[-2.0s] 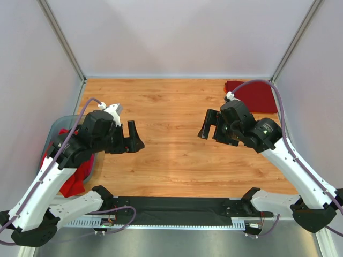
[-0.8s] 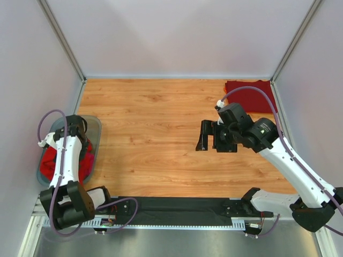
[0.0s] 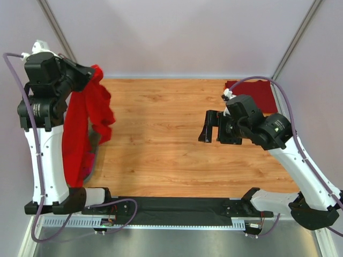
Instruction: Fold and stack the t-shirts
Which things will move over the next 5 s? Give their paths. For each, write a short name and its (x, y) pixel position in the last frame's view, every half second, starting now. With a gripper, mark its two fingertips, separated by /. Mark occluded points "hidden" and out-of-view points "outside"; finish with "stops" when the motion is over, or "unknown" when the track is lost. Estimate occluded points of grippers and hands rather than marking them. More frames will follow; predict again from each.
bright red t-shirt: (85, 123) (138, 148) (151, 156) (153, 155) (153, 154) (158, 156) (170, 159) (174, 160) stops
robot's left gripper: (94, 69)/(94, 69) (177, 120)/(177, 120) (182, 153)/(195, 149) (140, 149)/(152, 143) (128, 143)/(141, 136) (129, 132)/(141, 124) (127, 129)/(140, 123) (121, 119)/(132, 115) (126, 121)/(135, 119) (127, 120)/(135, 119) (133, 123)/(133, 123)
robot's right gripper: (200, 138)/(220, 140) (206, 138)/(227, 141) (211, 147)/(231, 151) (186, 137)/(201, 136) (189, 141)/(197, 141) (197, 143)/(197, 143) (230, 159)/(230, 159) (219, 128)/(225, 128) (212, 120)/(218, 121) (208, 116)/(214, 116) (199, 122)/(204, 123)

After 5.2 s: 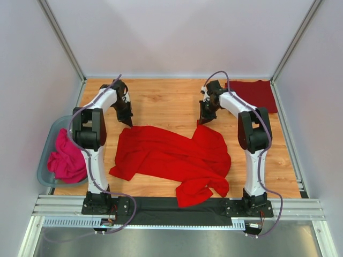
bright red t-shirt: (174, 161) (175, 162) (176, 163) (177, 163) (177, 163) (177, 163) (177, 163) (175, 154) (182, 141) (198, 133) (192, 138)
robot's left gripper: (132, 126)/(132, 126) (123, 136)/(123, 136) (123, 137)/(123, 137) (122, 146)/(122, 146) (123, 144)/(123, 144) (123, 144)/(123, 144) (123, 144)/(123, 144) (120, 129)/(120, 129) (101, 94)/(101, 94) (86, 102)/(86, 102) (89, 120)/(89, 120)
robot's right gripper: (201, 124)/(201, 124) (195, 136)/(195, 136) (199, 140)/(199, 140) (200, 128)/(206, 127) (197, 126)/(202, 124) (196, 129)/(201, 127) (200, 130)/(203, 128) (212, 121)/(212, 121) (252, 67)/(252, 67) (307, 96)/(307, 96) (304, 115)/(304, 115)

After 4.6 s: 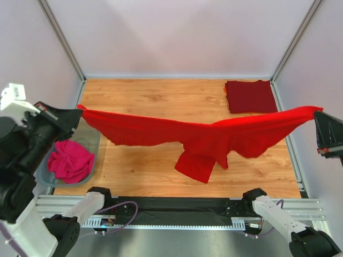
bright red t-shirt: (204, 137) (187, 138) (176, 126) (197, 72) (210, 102) (185, 132) (165, 125) (162, 121) (164, 116) (180, 102) (177, 124)
robot's left gripper: (81, 108)/(81, 108) (96, 116)/(96, 116) (103, 72)/(103, 72) (93, 48)/(93, 48) (73, 69)/(73, 69) (94, 68)/(94, 68) (114, 84)/(114, 84) (113, 83)/(113, 83) (110, 72)/(110, 72) (91, 66)/(91, 66) (77, 99)/(77, 99)
robot's right gripper: (317, 107)/(317, 107) (287, 106)/(287, 106) (235, 51)/(235, 51) (299, 25)/(299, 25) outside (295, 25)/(295, 25) (223, 62)/(223, 62) (217, 63)/(217, 63) (230, 55)/(230, 55) (284, 49)/(284, 49) outside

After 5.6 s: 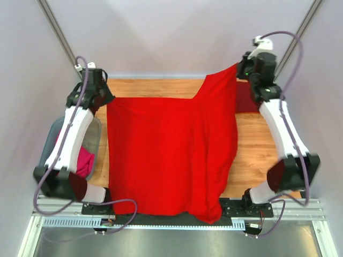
bright red t-shirt: (174, 150) (162, 123) (159, 122) (159, 124) (159, 127) (159, 127) (159, 127) (159, 128) (159, 128) (169, 132) (176, 135)
robot's left gripper: (109, 97)/(109, 97) (113, 85)/(113, 85) (110, 85)/(110, 85) (107, 88)/(107, 88) (109, 96)/(109, 96) (108, 100)/(108, 100) (105, 100)/(109, 99) (113, 96)/(117, 95) (121, 109)/(125, 108) (110, 100)/(115, 98) (119, 105)/(124, 103)
robot's right gripper: (239, 64)/(239, 64) (210, 69)/(210, 69) (210, 80)/(210, 80) (209, 97)/(209, 97) (211, 110)/(211, 110) (209, 116)/(209, 116) (209, 121)/(209, 121) (209, 126)/(211, 126) (213, 137)/(216, 138) (229, 146)/(232, 147) (221, 126)/(227, 127)

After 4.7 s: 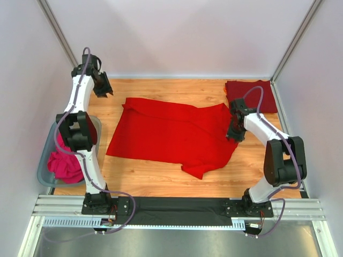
robot's left gripper: (108, 96)/(113, 94) (122, 107)/(126, 104) (124, 108)/(129, 105) (126, 104)/(126, 104) (125, 104)/(125, 104) (118, 108)/(122, 106) (124, 107)/(129, 105) (127, 111)/(131, 109) (128, 109)/(128, 109) (122, 114)/(127, 112) (122, 107)/(124, 103)
robot's right gripper: (229, 141)/(234, 142) (215, 126)/(221, 127) (212, 119)/(218, 119) (213, 120)/(214, 120) (217, 114)/(217, 114) (205, 137)/(207, 137) (219, 136)/(223, 137) (221, 141)/(226, 142) (224, 141)/(224, 141) stops

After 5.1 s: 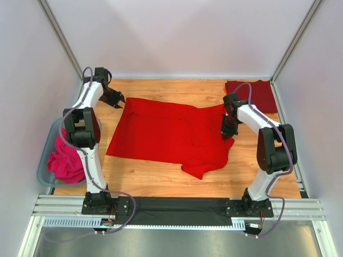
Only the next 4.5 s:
robot's left gripper: (123, 108)/(125, 103) (124, 113)/(126, 108) (126, 113)/(126, 112) (121, 105)/(121, 105) (120, 111)/(122, 109) (127, 108)/(131, 105) (129, 113)/(133, 110) (123, 113)/(127, 110) (118, 113)/(122, 110) (129, 102)/(134, 99)
robot's right gripper: (224, 139)/(224, 139) (223, 139)/(223, 139) (223, 139)/(223, 139) (225, 136)/(225, 136) (226, 145)/(228, 146) (232, 142)/(236, 144) (226, 119)/(231, 122) (213, 108)/(217, 110) (212, 102)/(212, 103) (218, 101)/(222, 103)

